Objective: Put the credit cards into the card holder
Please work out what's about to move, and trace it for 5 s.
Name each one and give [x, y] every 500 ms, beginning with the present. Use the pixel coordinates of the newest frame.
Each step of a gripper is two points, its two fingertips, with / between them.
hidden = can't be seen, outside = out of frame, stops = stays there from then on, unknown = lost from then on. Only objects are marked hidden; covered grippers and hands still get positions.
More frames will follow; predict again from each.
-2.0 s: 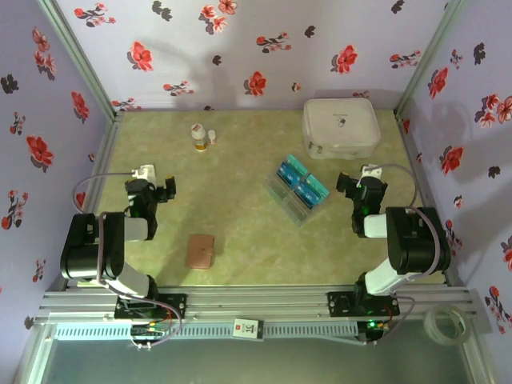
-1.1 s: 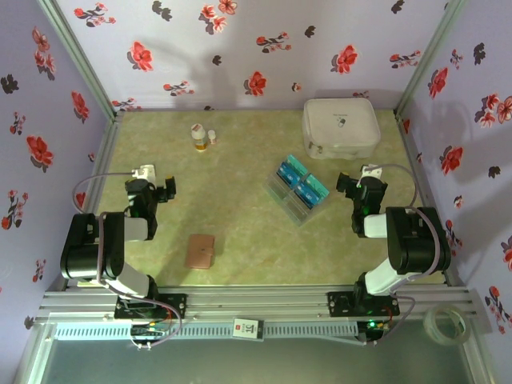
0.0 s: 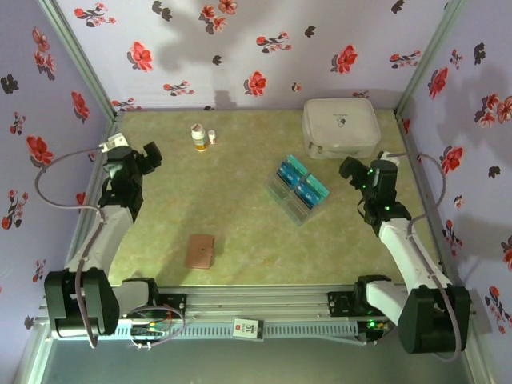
brown leather card holder: [200, 251] [200, 251] [200, 251] [200, 251] [200, 251] [200, 251] [193, 252] [202, 239] [212, 226] stops
robot's left gripper: [121, 159]/[149, 146] [162, 204]/[188, 193] [172, 224]/[197, 213] [173, 226]/[198, 213] [174, 227]/[198, 214] [175, 229]/[199, 217] [177, 229]/[202, 218] [178, 229]/[202, 218] [182, 227]/[206, 216] [191, 223]/[214, 212] [201, 224]/[224, 214]
robot's right gripper: [350, 162]/[373, 176] [291, 190]/[314, 192] [243, 226]/[262, 224] [214, 242]/[226, 242] [207, 250]/[218, 250] [205, 253]/[216, 253] [204, 251]/[208, 251] [211, 239]/[213, 239] [229, 219]/[237, 221] [223, 232]/[231, 235] [221, 232]/[226, 233]

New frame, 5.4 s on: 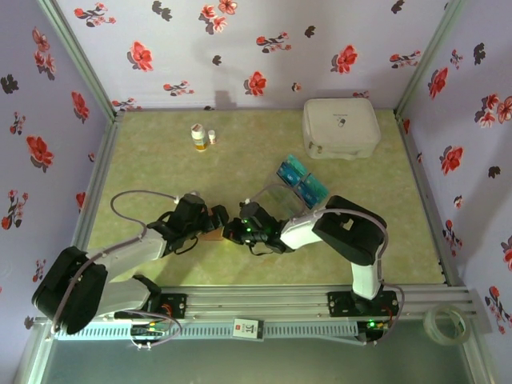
brown leather card holder: [210, 226] [215, 211] [220, 196] [223, 183] [222, 181] [222, 181] [222, 183] [221, 189] stops
robot's left gripper: [201, 223]/[224, 213] [189, 199]/[212, 187] [200, 192]/[217, 177] [213, 176]/[221, 161] [215, 174]/[220, 164] [215, 170]/[218, 164] [216, 171]/[216, 171] [215, 176]/[216, 175] stops
robot's right gripper: [224, 233]/[224, 233] [237, 216]/[237, 216] [240, 203]/[240, 203] [230, 189]/[230, 189] [233, 187]/[233, 187] [233, 189]/[234, 189] [237, 192]/[248, 195] [229, 185]/[246, 184] [221, 188]/[239, 186] [242, 193]/[255, 191] [246, 192]/[261, 193]

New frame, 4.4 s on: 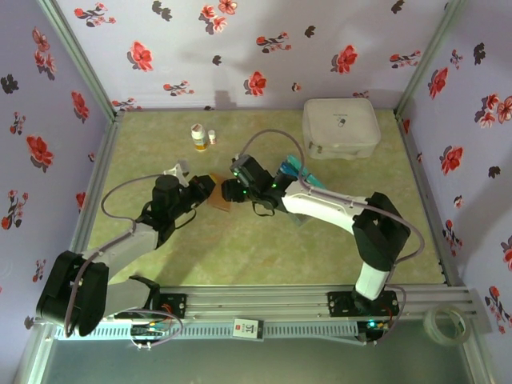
brown leather card holder: [220, 193] [220, 193] [220, 193] [224, 199] [227, 205] [225, 211] [224, 216] [225, 218] [232, 219] stops
robot's left gripper: [214, 179]/[215, 179] [214, 179]/[215, 179] [214, 180]/[215, 179] [215, 189]/[216, 188] [213, 200]/[221, 194] [210, 205]/[220, 198] [203, 208]/[217, 204] [211, 212]/[227, 212] [218, 216]/[234, 218] [221, 214]/[238, 219] [214, 197]/[234, 200]
robot's right gripper: [228, 189]/[241, 187] [250, 193]/[265, 193] [239, 194]/[250, 196] [241, 195]/[241, 195] [234, 191]/[234, 191] [232, 192]/[233, 192] [250, 205]/[250, 205] [258, 211]/[258, 211] [261, 209]/[269, 212] [262, 211]/[269, 213] [249, 219]/[250, 219]

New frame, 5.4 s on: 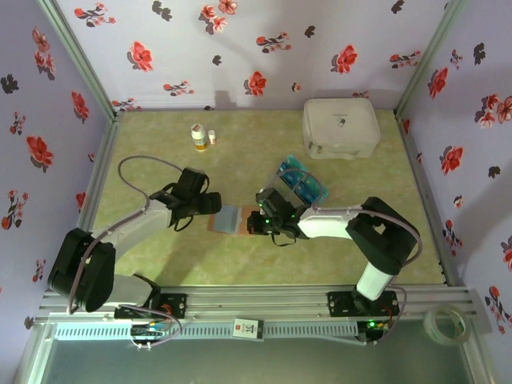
brown leather card holder: [234, 221] [236, 217] [236, 217] [235, 216] [234, 215] [233, 214] [233, 214] [231, 212] [229, 210] [231, 209] [230, 213]
robot's left gripper: [196, 203]/[216, 201] [200, 207]/[221, 204] [206, 202]/[215, 199] [210, 200]/[216, 198] [213, 201]/[215, 200] [212, 198]/[213, 198] [212, 199]/[214, 198] [212, 200]/[213, 199] [210, 197]/[210, 197] [218, 195]/[218, 195] [213, 199]/[214, 199]
robot's right gripper: [250, 225]/[250, 225] [252, 220]/[252, 220] [251, 221]/[251, 221] [251, 220]/[251, 220] [249, 220]/[250, 220] [248, 219]/[248, 219] [247, 218]/[248, 218] [247, 218]/[248, 219] [244, 217]/[244, 217] [238, 215]/[238, 215] [247, 218]/[247, 218]

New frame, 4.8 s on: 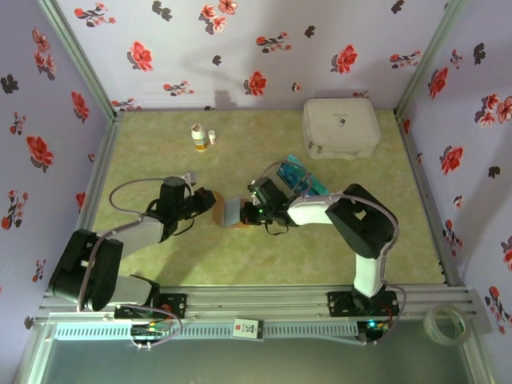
brown leather card holder: [230, 211] [230, 216] [230, 218] [229, 218] [230, 218] [229, 219] [234, 221] stops
robot's left gripper: [215, 196]/[215, 196] [213, 201]/[213, 201] [210, 203]/[210, 203] [200, 210]/[206, 208] [206, 194]/[217, 191] [215, 215]/[224, 211] [215, 215]/[224, 212] [212, 210]/[221, 208] [207, 208]/[217, 205] [214, 207]/[224, 204] [221, 207]/[229, 205]
robot's right gripper: [242, 217]/[242, 217] [245, 213]/[245, 213] [241, 220]/[241, 220] [241, 219]/[241, 219] [240, 219]/[241, 219] [241, 219]/[241, 219] [244, 221]/[248, 221] [243, 204]/[255, 204] [249, 195]/[263, 194] [249, 204]/[260, 203] [246, 207]/[253, 207]

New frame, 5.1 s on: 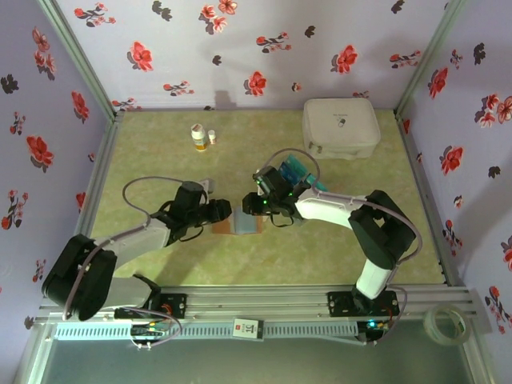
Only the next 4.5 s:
robot's left gripper: [223, 209]/[231, 207] [229, 212]/[236, 210] [227, 214]/[235, 212] [225, 218]/[233, 216] [225, 220]/[232, 219] [225, 219]/[232, 218] stops

